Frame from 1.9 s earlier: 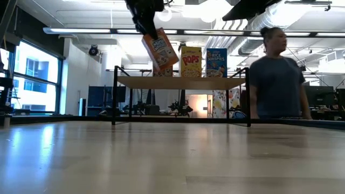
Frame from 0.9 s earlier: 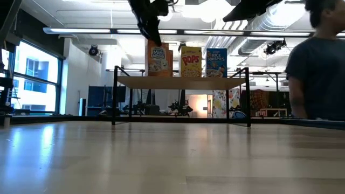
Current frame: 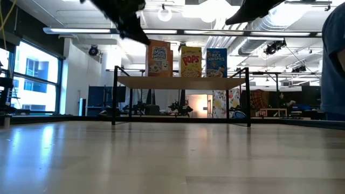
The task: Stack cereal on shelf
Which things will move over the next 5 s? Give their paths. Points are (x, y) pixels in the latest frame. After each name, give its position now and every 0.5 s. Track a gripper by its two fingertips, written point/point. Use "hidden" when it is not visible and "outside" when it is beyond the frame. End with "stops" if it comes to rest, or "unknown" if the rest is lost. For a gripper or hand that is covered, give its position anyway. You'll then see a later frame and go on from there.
robot's left gripper: (150, 44)/(150, 44) (155, 59)/(155, 59) (159, 64)/(159, 64) (159, 63)/(159, 63) (163, 57)/(163, 57) (167, 58)/(167, 58) (162, 47)/(162, 47) (140, 33)/(140, 33) (123, 32)/(123, 32) (110, 41)/(110, 41) (102, 40)/(102, 40)
robot's right gripper: (225, 23)/(225, 23) (216, 25)/(216, 25) (213, 27)/(213, 27) (213, 26)/(213, 26) (213, 25)/(213, 25) (213, 24)/(213, 24) (216, 19)/(216, 19) (212, 16)/(212, 16) (233, 24)/(233, 24) (258, 26)/(258, 26) (268, 32)/(268, 32)

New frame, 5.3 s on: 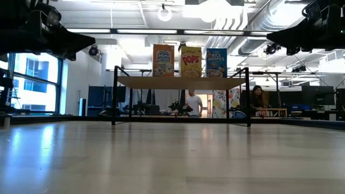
robot's left gripper: (96, 41)/(96, 41) (95, 52)/(95, 52) (96, 58)/(96, 58) (97, 67)/(97, 67) (97, 56)/(97, 56) (96, 54)/(96, 54) (96, 55)/(96, 55) (97, 59)/(97, 59) stops
robot's right gripper: (267, 36)/(267, 36) (262, 53)/(262, 53) (262, 56)/(262, 56) stops

